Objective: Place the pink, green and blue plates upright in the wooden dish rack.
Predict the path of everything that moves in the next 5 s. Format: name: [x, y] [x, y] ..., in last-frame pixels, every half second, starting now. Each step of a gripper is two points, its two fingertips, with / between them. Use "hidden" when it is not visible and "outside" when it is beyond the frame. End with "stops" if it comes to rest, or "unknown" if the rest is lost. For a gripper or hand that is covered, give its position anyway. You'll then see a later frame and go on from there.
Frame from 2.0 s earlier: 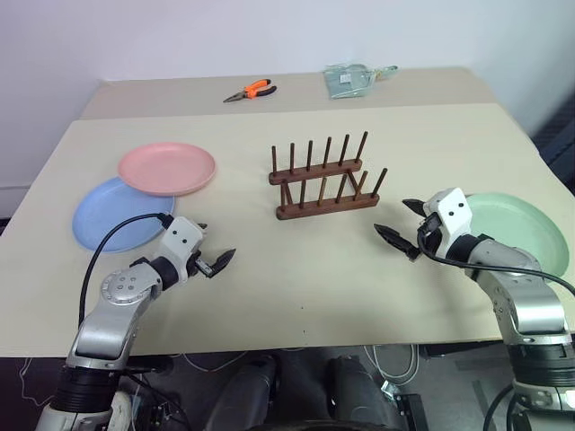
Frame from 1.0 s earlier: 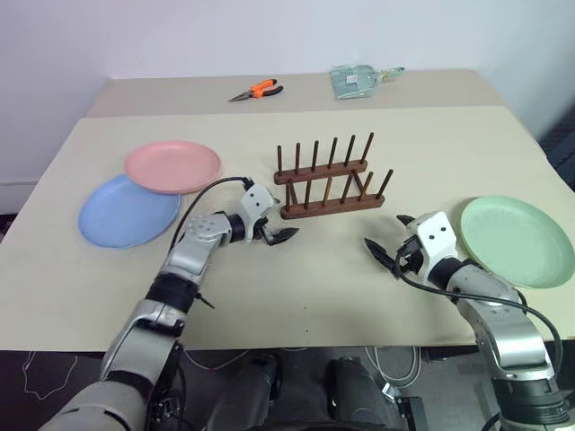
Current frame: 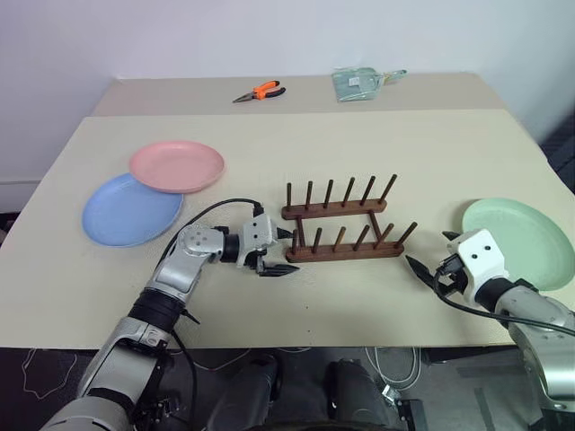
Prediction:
wooden dish rack: [344, 225] [335, 221] [337, 204] [336, 198] stops
pink plate: [177, 166] [166, 170] [171, 169] [167, 169] [169, 167] [171, 166] [243, 100] [327, 78] [358, 92] [402, 98] [401, 141]
green plate: [519, 244] [507, 236] [510, 239] [509, 238] [513, 242] [513, 242] [513, 242] [512, 240] stops
blue plate: [133, 208] [123, 215] [127, 213] [124, 214] [126, 212] [128, 210] [126, 210] [119, 208] stops
left gripper: [300, 268]/[296, 236] [273, 271]/[272, 267] [297, 243]/[292, 238] [270, 236]/[254, 220] [126, 171]/[83, 175] [155, 180]/[151, 183] [199, 109]/[199, 114] [276, 84]/[275, 89] [273, 129]/[261, 120] [273, 171]/[251, 155] [303, 201]/[283, 177]
right gripper: [405, 255]/[442, 233] [395, 259]/[397, 256] [369, 236]/[377, 231] [349, 246]/[377, 227] [331, 250]/[358, 222] [327, 251]/[352, 221] [315, 205]/[341, 156] [326, 125]/[318, 156] [353, 134]/[358, 137] [390, 136]/[397, 136] [392, 163]/[399, 163]

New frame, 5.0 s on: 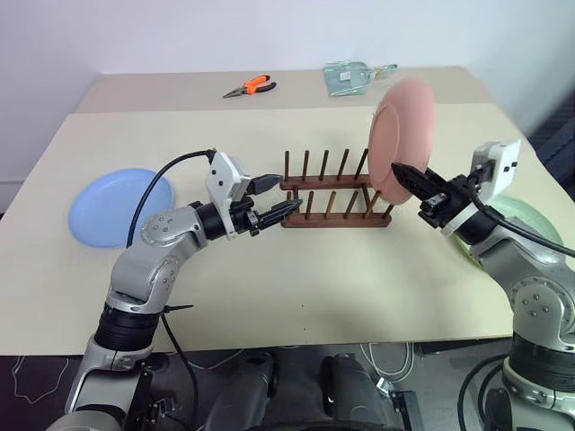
pink plate: [401, 141] [397, 164] [393, 163] [392, 163] [390, 163] [389, 162] [387, 161] [385, 161] [383, 161] [380, 160] [389, 163]
green plate: [509, 238] [512, 240] [509, 235] [523, 228] [458, 36] [332, 118] [336, 135] [338, 153] [338, 160] [335, 159] [345, 161]
left gripper: [303, 201]/[283, 177] [319, 222]/[304, 194] [327, 234]/[312, 208] [326, 234]/[311, 209] [279, 214]/[261, 192] [273, 214]/[254, 193] [273, 215]/[254, 195] [272, 216]/[254, 195] [237, 215]/[206, 193] [95, 207]/[59, 210] [104, 228]/[100, 231]
right gripper: [392, 163]/[399, 163] [439, 134]/[480, 124] [438, 251]/[471, 235] [477, 235]/[482, 230] [467, 0]/[477, 0] [328, 100]/[336, 101] [332, 106]/[340, 107] [335, 111]/[342, 112] [315, 122]/[350, 108] [262, 172]/[291, 119] [244, 193]/[268, 139]

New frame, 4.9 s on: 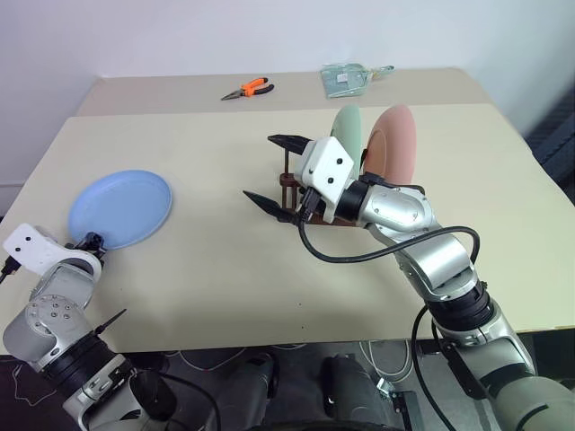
wooden dish rack: [334, 193] [334, 193] [325, 192] [325, 192] [323, 192] [321, 192] [321, 192] [321, 192] [323, 192] [327, 193] [329, 193]
pink plate: [388, 163] [388, 163] [379, 161] [379, 161] [376, 161] [373, 161] [373, 161] [374, 161] [376, 161] [382, 161] [384, 162]
green plate: [344, 161] [344, 160] [334, 159] [335, 159] [332, 159] [329, 160] [330, 160] [346, 161] [352, 163] [357, 163] [359, 163]
blue plate: [120, 209] [177, 170] [247, 106] [254, 103] [265, 104] [277, 105] [283, 126] [283, 153] [287, 159] [290, 160] [293, 160]
left gripper: [99, 236]/[95, 240] [133, 181]/[131, 185] [194, 96]/[192, 100] [201, 111]/[198, 106] [213, 156]/[203, 150] [225, 202]/[209, 193] [232, 215]/[215, 206] [236, 219]/[220, 210] [258, 230]/[243, 218] [288, 243]/[276, 228] [295, 246]/[283, 231]
right gripper: [243, 191]/[267, 137] [249, 200]/[268, 148] [245, 202]/[249, 159] [252, 168]/[249, 160] [259, 144]/[261, 140] [266, 119]/[273, 120] [273, 126]/[289, 127] [260, 141]/[291, 133] [314, 162]/[320, 154] [353, 214]/[357, 210] [368, 209]/[372, 206]

